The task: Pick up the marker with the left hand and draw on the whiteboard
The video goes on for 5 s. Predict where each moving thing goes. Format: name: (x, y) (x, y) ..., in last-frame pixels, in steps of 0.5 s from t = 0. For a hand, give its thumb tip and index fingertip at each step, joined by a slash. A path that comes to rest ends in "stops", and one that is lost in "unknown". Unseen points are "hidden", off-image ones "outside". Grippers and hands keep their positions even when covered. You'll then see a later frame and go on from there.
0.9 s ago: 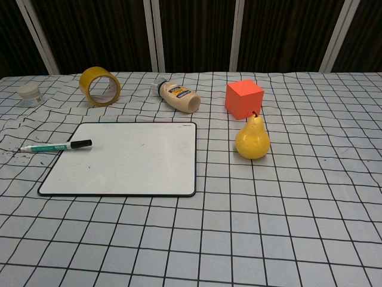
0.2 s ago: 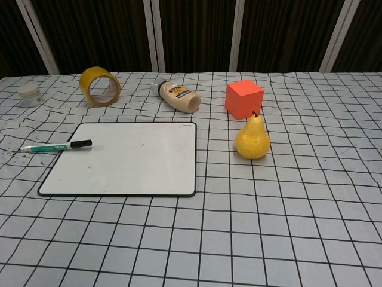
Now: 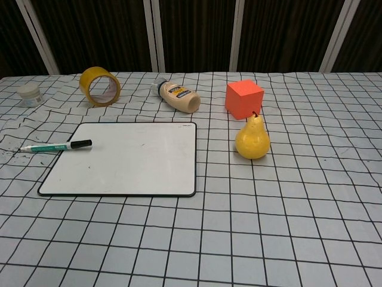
green and white marker with black cap: (56, 146) (56, 146) (56, 146) (56, 146) (56, 146) (58, 146) (88, 125) (129, 118) (153, 121) (155, 125) (139, 122)
left robot hand: outside outside (20, 141)/(26, 123) (43, 146)/(48, 131) (58, 151)/(61, 139) (63, 151)/(65, 141) (91, 130)/(91, 119) (131, 124)/(129, 113) (155, 127)/(153, 116) (157, 132)/(155, 120) (141, 128)/(139, 117)

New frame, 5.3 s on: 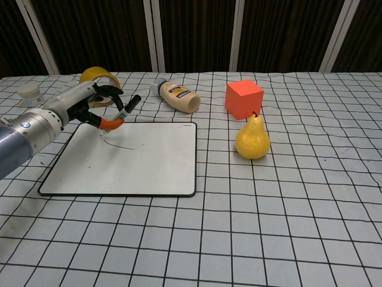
green and white marker with black cap: (121, 116) (132, 102) (168, 115) (174, 121) (161, 132) (137, 149) (110, 109) (65, 101) (34, 125) (35, 144) (39, 152)
left robot hand: (124, 121)/(122, 111) (134, 107)/(132, 96) (170, 121)/(168, 110) (176, 127)/(174, 117) (163, 139)/(161, 128) (140, 155)/(138, 143) (112, 115)/(111, 102) (67, 108)/(69, 96) (37, 131)/(40, 119) (27, 143)/(38, 110) outside

